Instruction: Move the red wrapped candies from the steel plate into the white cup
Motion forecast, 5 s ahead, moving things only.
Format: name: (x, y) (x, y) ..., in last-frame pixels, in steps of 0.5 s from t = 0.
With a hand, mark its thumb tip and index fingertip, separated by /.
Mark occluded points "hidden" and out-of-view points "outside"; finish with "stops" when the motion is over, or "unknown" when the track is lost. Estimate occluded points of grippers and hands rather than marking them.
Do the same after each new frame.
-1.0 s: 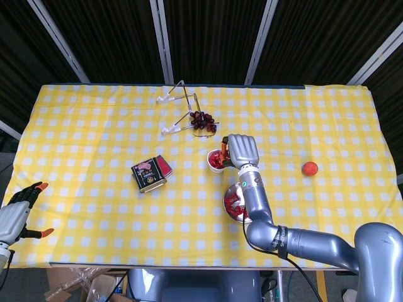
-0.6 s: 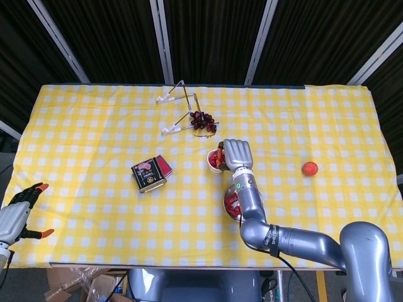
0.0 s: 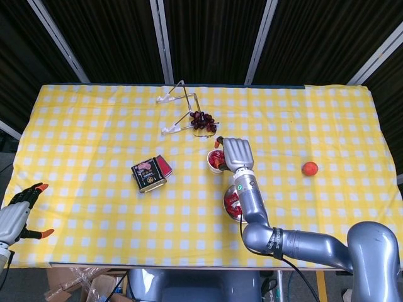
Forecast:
red wrapped candy: hidden (245, 209) (245, 209) hidden (244, 208) (244, 207) (241, 200) (232, 184) (220, 168) (215, 160) (216, 159)
right robot hand: (217, 161)/(216, 147) (233, 181)/(231, 167) (234, 209)/(231, 193) (236, 212)/(232, 200) (242, 212)/(242, 203) (243, 209)/(243, 205) (240, 202)/(240, 198) (230, 187)/(231, 182) (219, 171)/(219, 166) (213, 163)/(215, 159) (215, 164)/(212, 152)

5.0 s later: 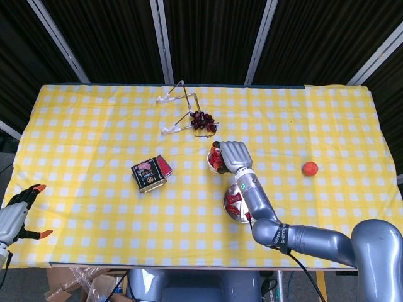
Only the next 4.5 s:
red wrapped candy: (233, 209) (233, 209) (233, 209) (233, 209) (233, 210) (233, 212) (233, 207) (227, 182) (222, 161) (219, 159)
right robot hand: (215, 164)/(212, 152) (225, 165)/(223, 152) (231, 193)/(228, 178) (234, 211)/(230, 197) (235, 215)/(231, 204) (234, 216)/(233, 208) (233, 210)/(233, 203) (228, 185)/(228, 178) (220, 164)/(222, 157) (219, 162)/(219, 155)

